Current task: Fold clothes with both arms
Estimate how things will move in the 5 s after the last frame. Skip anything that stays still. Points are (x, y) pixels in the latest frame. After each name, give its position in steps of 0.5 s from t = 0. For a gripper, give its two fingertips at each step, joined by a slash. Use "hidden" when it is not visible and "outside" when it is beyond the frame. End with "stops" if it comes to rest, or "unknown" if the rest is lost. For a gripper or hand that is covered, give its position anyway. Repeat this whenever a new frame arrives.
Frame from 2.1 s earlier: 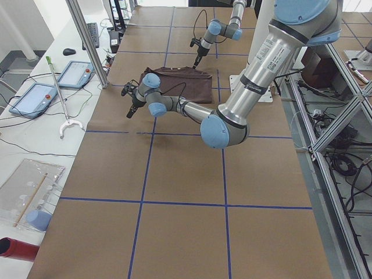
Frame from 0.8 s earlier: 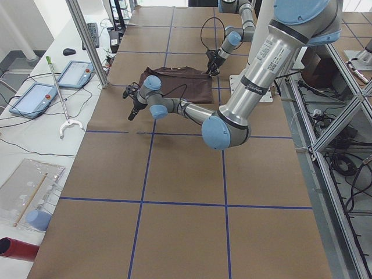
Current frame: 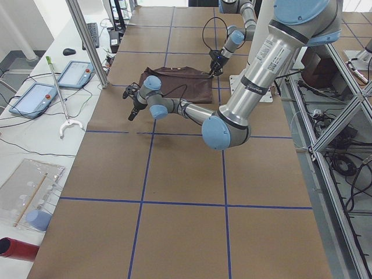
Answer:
robot's left gripper: (130, 120)/(137, 110) (130, 119)/(137, 109) (130, 119)/(137, 109) (131, 119)/(137, 109) (131, 120)/(137, 110) (135, 115)/(141, 105) (168, 104)/(171, 91) (201, 101)/(199, 89) (213, 102)/(210, 94) stops
robot's right gripper: (211, 79)/(209, 75) (212, 79)/(210, 76) (209, 76)/(209, 76) (208, 71)/(208, 71) (210, 70)/(210, 70) (210, 69)/(209, 64) (201, 59)/(201, 56) (197, 56)/(198, 53) stops

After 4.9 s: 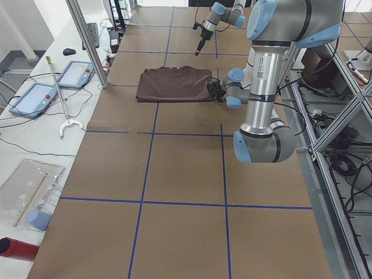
robot's left gripper: (214, 100)/(212, 93) (214, 101)/(212, 94) (214, 99)/(212, 94) (213, 97)/(212, 96) (212, 95)/(212, 95) stops
robot's right gripper: (196, 56)/(198, 53) (196, 56)/(198, 53) (196, 56)/(198, 53) (196, 56)/(198, 53) (195, 57)/(198, 55) (199, 65)/(203, 61) (201, 70)/(205, 66) (201, 71)/(204, 67) (201, 73)/(203, 69) stops

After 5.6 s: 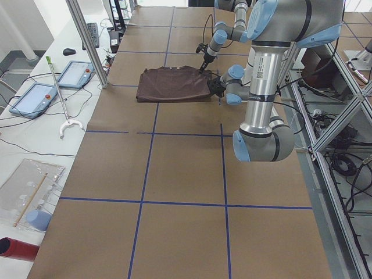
dark brown shirt: (175, 84) (175, 84) (175, 83) (176, 83) (181, 83) (188, 83) (188, 84) (182, 86) (176, 88) stops
robot's left gripper: (213, 93)/(213, 92) (213, 92)/(213, 92) (213, 92)/(213, 92) (214, 89)/(214, 89) (219, 75)/(219, 74) (223, 69)/(223, 69) (204, 69)/(204, 69) (174, 75)/(174, 75) (157, 89)/(157, 89) (154, 99)/(154, 99) (153, 100)/(154, 93)
robot's right gripper: (200, 74)/(203, 70) (200, 74)/(202, 71) (201, 72)/(201, 72) (199, 69)/(200, 69) (204, 60)/(204, 60) (210, 54)/(210, 54) (196, 56)/(196, 56) (179, 63)/(179, 63) (170, 72)/(170, 72) (168, 73)/(169, 73) (165, 72)/(168, 68)

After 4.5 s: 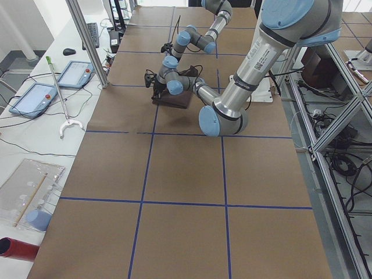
robot's left gripper: (154, 99)/(154, 99) (153, 100)/(154, 94) (151, 102)/(155, 91) stops
robot's right gripper: (168, 73)/(169, 73) (165, 73)/(168, 69) (168, 72)/(172, 65) (182, 79)/(183, 70) (186, 85)/(187, 76) (187, 87)/(187, 83) (190, 89)/(190, 84) (189, 86)/(189, 85) (182, 81)/(182, 81) (167, 74)/(167, 74) (159, 72)/(159, 72)

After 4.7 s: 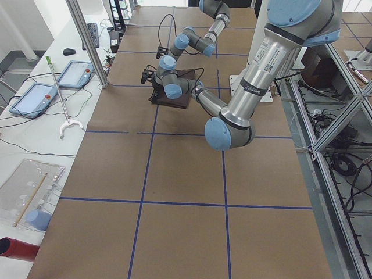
dark brown shirt: (174, 90) (173, 89) (172, 88) (171, 88) (171, 88) (171, 88) (169, 89) (166, 90) (162, 92) stops
robot's left gripper: (153, 102)/(156, 90) (153, 102)/(156, 91) (154, 102)/(157, 91) (156, 98)/(156, 86) (153, 95)/(153, 88) (158, 95)/(157, 88) (154, 95)/(153, 90) (148, 97)/(148, 96) (140, 100)/(140, 99) (138, 106)/(139, 101) (143, 112)/(149, 101)
robot's right gripper: (162, 73)/(162, 73) (158, 72)/(158, 72) (155, 72)/(156, 68) (151, 63)/(154, 56) (152, 58)/(154, 51) (153, 57)/(155, 50) (153, 57)/(155, 50) (153, 57)/(155, 50) (154, 57)/(156, 50) (155, 55)/(157, 48) (158, 41)/(158, 35)

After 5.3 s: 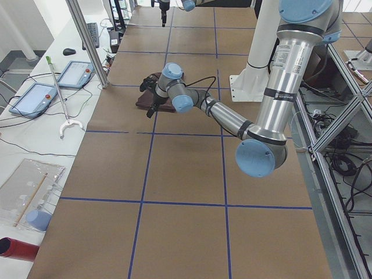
robot's left gripper: (149, 117)/(156, 106) (147, 141)/(159, 130) (156, 181)/(164, 164) (176, 201)/(179, 181) (184, 218)/(188, 195) (180, 218)/(184, 195) (174, 217)/(180, 195) (175, 218)/(181, 196) (179, 221)/(185, 199) (181, 222)/(186, 200) (182, 223)/(187, 200)
robot's right gripper: (164, 28)/(163, 21) (178, 10)/(176, 4) (191, 8)/(190, 2) (195, 8)/(194, 2) stops

